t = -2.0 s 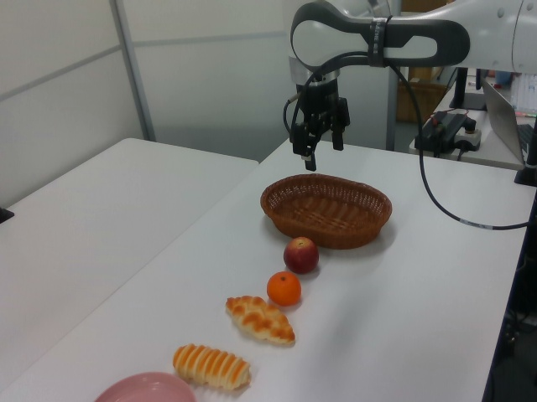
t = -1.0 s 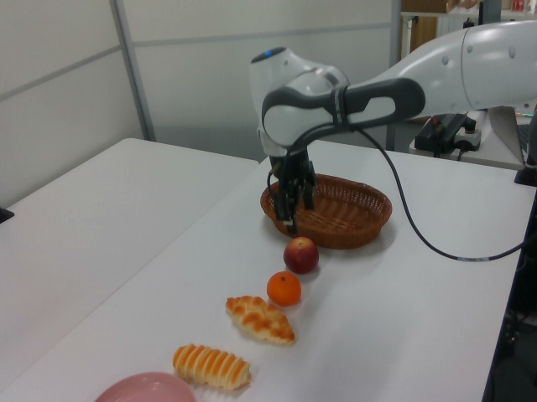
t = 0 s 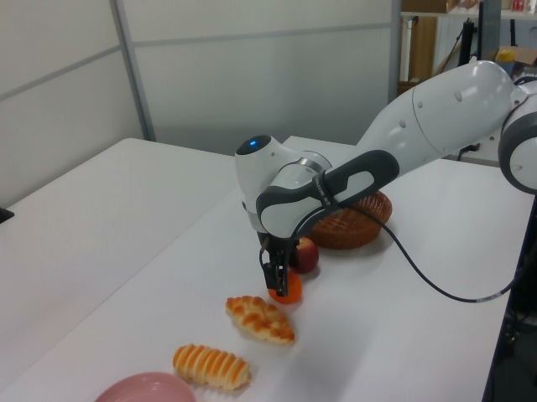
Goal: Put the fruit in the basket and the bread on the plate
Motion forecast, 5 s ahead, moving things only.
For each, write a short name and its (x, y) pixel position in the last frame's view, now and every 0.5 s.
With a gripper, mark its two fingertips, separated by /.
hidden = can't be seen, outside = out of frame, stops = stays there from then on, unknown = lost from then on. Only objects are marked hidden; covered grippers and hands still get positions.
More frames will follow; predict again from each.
orange: (284, 287) (283, 281) (272, 254) (300, 192) (319, 195) (321, 209) (326, 215) stops
ridged bread roll: (211, 367) (211, 367) (211, 367) (211, 367) (211, 367) (211, 367) (211, 367) (211, 367) (211, 367) (213, 367) (210, 355)
gripper: (294, 267)/(283, 294) (292, 273)/(282, 295) (283, 246)/(264, 265) (313, 186)/(288, 196) (332, 190)/(309, 200) (332, 190)/(303, 202) (275, 220)/(246, 236) (239, 270)/(211, 295) (227, 331)/(201, 365) (233, 352)/(217, 375) (224, 355)/(220, 361)

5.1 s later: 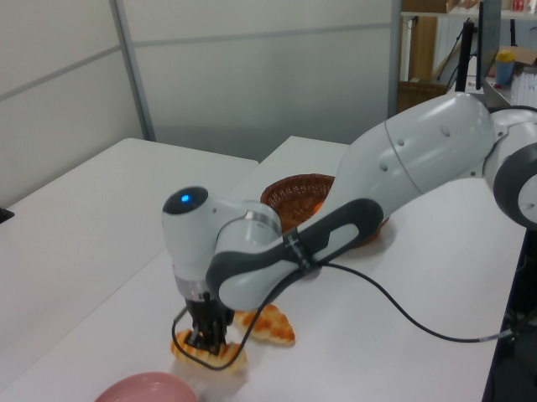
red apple: hidden hidden (301, 255) (301, 255) (301, 255) (301, 255) (301, 255) (305, 254) (309, 251) (307, 251) (294, 217)
ridged bread roll: (209, 352) (186, 359) (174, 389) (175, 399) stops
gripper: (220, 348)/(216, 353) (199, 355)/(195, 361) (181, 376)/(171, 389) (180, 362)/(158, 390) (251, 269)/(217, 295) (302, 234)/(274, 257) (307, 238)/(280, 260) (322, 230)/(296, 252) (322, 237)/(299, 258) (320, 238)/(298, 258) (309, 205)/(284, 221)

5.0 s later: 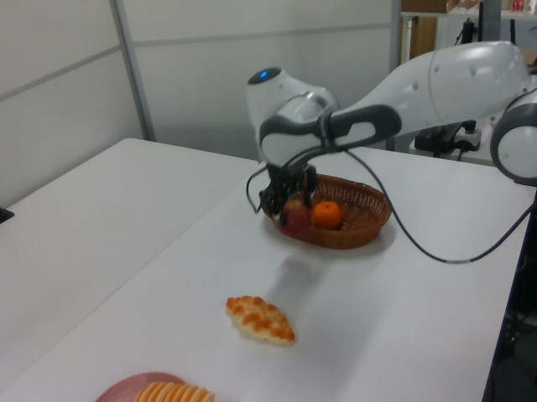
red apple: (294, 217) (295, 178) (299, 187) (297, 207) (298, 207) (298, 207) hidden hidden (298, 207) stops
braided golden bread: (260, 319) (260, 319) (260, 319) (260, 319) (260, 319) (260, 319) (260, 319) (246, 320) (204, 325) (145, 364) (122, 400)
gripper: (309, 205)/(284, 221) (311, 170)/(287, 181) (312, 178)/(290, 192) (305, 178)/(277, 192) (281, 253)/(257, 277) (272, 297)/(252, 327) (278, 309)/(260, 338) (273, 308)/(262, 323) (221, 317)/(215, 325) (157, 365)/(149, 375) outside

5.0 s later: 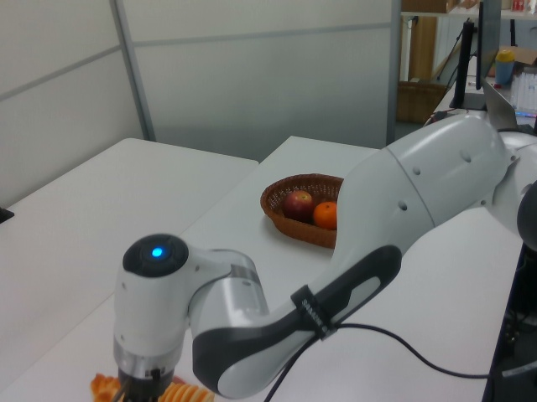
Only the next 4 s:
ridged bread roll: (175, 399) (175, 399) (181, 382) stops
braided golden bread: (122, 400) (133, 400) (141, 399) stops
gripper: outside (156, 399)/outside (162, 364)/outside (211, 286)/(174, 322) (274, 213)/(246, 241) (325, 186)/(298, 210) (338, 184)/(309, 206) (328, 174)/(300, 193) (316, 175)/(291, 194)

